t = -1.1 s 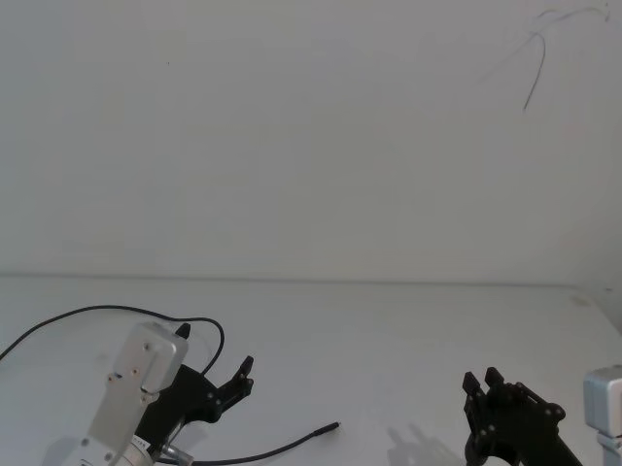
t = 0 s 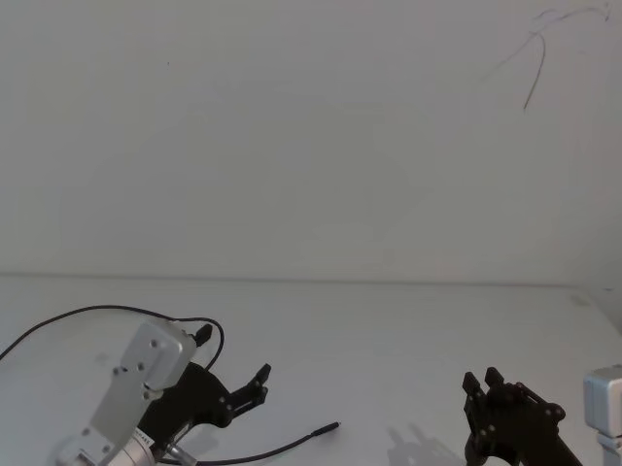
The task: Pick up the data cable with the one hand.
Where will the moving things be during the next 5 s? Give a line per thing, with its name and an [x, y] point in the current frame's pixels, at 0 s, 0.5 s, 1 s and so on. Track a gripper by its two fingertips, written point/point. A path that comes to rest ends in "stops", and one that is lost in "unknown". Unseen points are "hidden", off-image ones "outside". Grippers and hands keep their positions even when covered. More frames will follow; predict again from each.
left gripper: [209, 325]/[268, 365] [228, 364]/[265, 401] [247, 403]/[263, 437] [261, 432]/[261, 464] [254, 419]/[261, 464] [250, 412]/[262, 464] [257, 424]/[267, 464] [263, 439]/[268, 464] [263, 451]/[267, 462] [269, 449]/[272, 459] [259, 441]/[261, 453]

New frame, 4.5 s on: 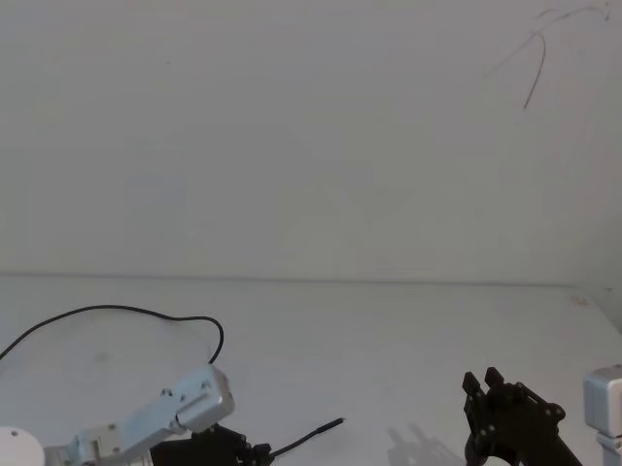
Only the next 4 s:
black tester pen: [496, 428] [491, 422] [487, 416] [466, 384] [444, 349] [427, 333] [415, 333] [409, 340] [410, 346]
left gripper: [269, 449]/[272, 459] [259, 441]/[261, 453] [250, 434]/[250, 447] [245, 432]/[245, 446] stops
right gripper: [468, 374]/[491, 369] [465, 368]/[488, 363] [462, 361]/[485, 357] [450, 328]/[472, 325] [439, 291]/[460, 289] [430, 272]/[449, 271] [419, 270]/[438, 270] [413, 278]/[431, 278] [413, 284]/[431, 284]

